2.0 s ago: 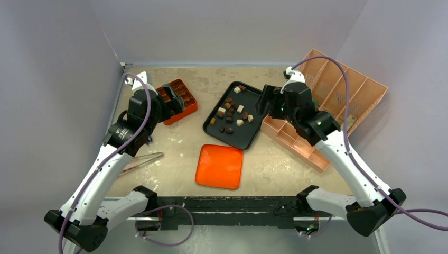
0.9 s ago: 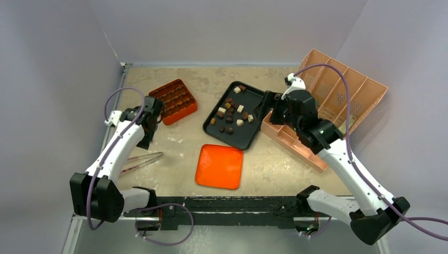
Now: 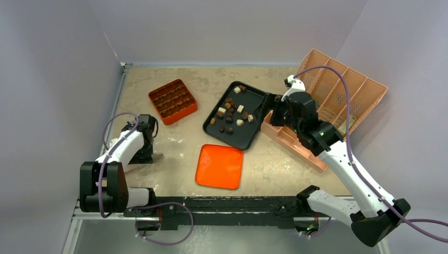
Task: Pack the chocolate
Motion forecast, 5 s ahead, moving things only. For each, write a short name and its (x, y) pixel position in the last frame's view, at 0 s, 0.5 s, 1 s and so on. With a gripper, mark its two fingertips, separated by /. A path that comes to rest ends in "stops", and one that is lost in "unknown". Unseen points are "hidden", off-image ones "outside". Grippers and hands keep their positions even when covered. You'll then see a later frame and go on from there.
metal tongs with pink tips: (137, 163) (137, 162) (131, 150) (135, 140) (157, 144) (173, 149) (170, 153) stops
robot's left gripper: (145, 161)/(145, 148) (146, 164)/(146, 156) (142, 157)/(142, 154) (151, 139)/(154, 136) (164, 154)/(167, 153) (171, 159)/(176, 159) (182, 152)/(191, 150) (162, 158)/(177, 151) (164, 162)/(177, 155) (167, 161)/(179, 154) (168, 161)/(178, 156)

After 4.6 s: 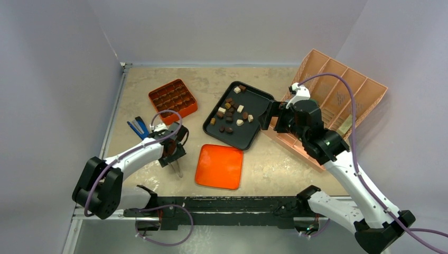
metal tongs with pink tips: (169, 153) (170, 153) (170, 153) (171, 153) (173, 137) (176, 131) (183, 130) (209, 125) (215, 126) (217, 130) (218, 132)
robot's left gripper: (167, 162)/(178, 155) (169, 161)/(178, 156) (168, 160)/(178, 155) (170, 161)/(177, 157) (171, 148)/(179, 146) (171, 137)/(179, 135) (176, 136)/(184, 135) (205, 130)/(212, 131) (212, 132)/(219, 132) (212, 139)/(219, 139) (213, 141)/(219, 142)

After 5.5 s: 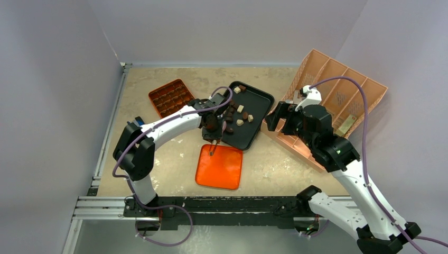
metal tongs with pink tips: (218, 133) (217, 130) (201, 117) (187, 104) (181, 93) (179, 88) (179, 87) (177, 85) (183, 94) (197, 109) (208, 121)
robot's left gripper: (214, 141)/(219, 142) (214, 139)/(218, 139) (207, 126)/(211, 126) (175, 108)/(180, 107) (174, 96)/(179, 95) (178, 97)/(182, 97) (177, 96)/(182, 95) (175, 93)/(181, 92) (179, 99)/(185, 98) (195, 120)/(201, 120) (205, 128)/(211, 129)

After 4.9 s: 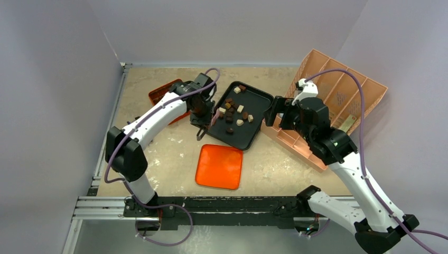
metal tongs with pink tips: (208, 120) (209, 123) (210, 125) (210, 125) (211, 125) (211, 124) (212, 124) (213, 123) (212, 121) (202, 114) (179, 99)
robot's left gripper: (204, 127)/(209, 128) (204, 131)/(210, 131) (204, 133)/(210, 133) (206, 133)/(211, 133) (208, 131)/(212, 131) (208, 127)/(213, 128) (207, 132)/(213, 133) (210, 131)/(215, 132) (210, 127)/(214, 127) (210, 124)/(214, 124) (184, 105)/(188, 104)

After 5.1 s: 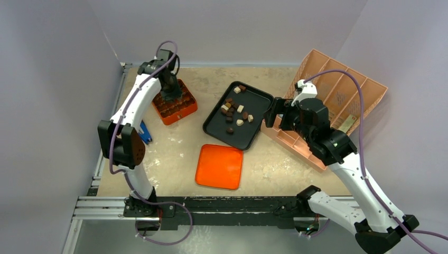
metal tongs with pink tips: (172, 95) (169, 92) (170, 94) (170, 93) (178, 97) (201, 112) (218, 133) (223, 139) stops
robot's left gripper: (175, 101)/(179, 100) (171, 103)/(174, 101) (172, 106)/(176, 104) (172, 105)/(178, 103) (175, 103)/(181, 102) (197, 117)/(203, 117) (214, 139)/(221, 141) (217, 146)/(225, 149) (218, 148)/(225, 151) (216, 147)/(223, 150) (218, 146)/(223, 148)

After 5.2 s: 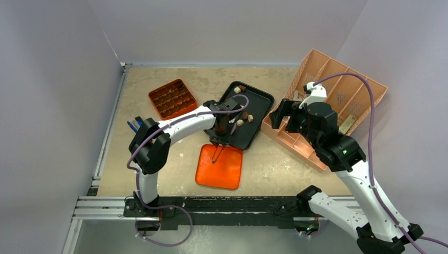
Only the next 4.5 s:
metal tongs with pink tips: (223, 140) (208, 128) (191, 114) (176, 104) (165, 99) (164, 98) (163, 96) (166, 95) (187, 101) (213, 118)
robot's left gripper: (219, 146)/(224, 148) (220, 142)/(224, 143) (200, 121)/(204, 121) (165, 109)/(169, 108) (164, 107)/(168, 106) (164, 107)/(169, 105) (163, 106)/(169, 104) (161, 102)/(167, 100) (182, 105)/(188, 104) (208, 121)/(214, 122)

